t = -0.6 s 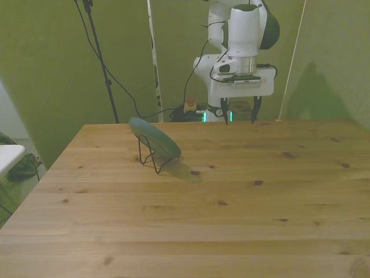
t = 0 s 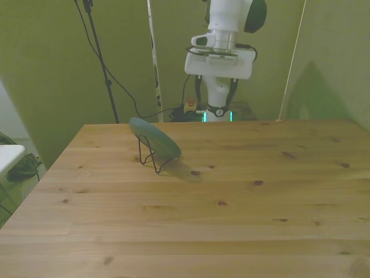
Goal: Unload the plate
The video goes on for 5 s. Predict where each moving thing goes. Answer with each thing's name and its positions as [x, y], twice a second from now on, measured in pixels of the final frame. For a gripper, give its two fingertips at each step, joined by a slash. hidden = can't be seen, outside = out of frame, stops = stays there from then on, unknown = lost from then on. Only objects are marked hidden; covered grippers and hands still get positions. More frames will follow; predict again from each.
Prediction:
green plate: [155, 138] [155, 138] [155, 138] [155, 138] [155, 138] [155, 138] [155, 138] [154, 139] [153, 141] [152, 126] [175, 164]
gripper: [200, 103]/[225, 105] [149, 79]/[174, 85] [123, 91]/[149, 98] [117, 97]/[144, 104] [121, 115]/[148, 120] [116, 118]/[144, 123] [121, 121]/[140, 124] [127, 125]/[136, 126] [130, 124]/[131, 124] [127, 105]/[127, 105] [142, 145]/[142, 145]

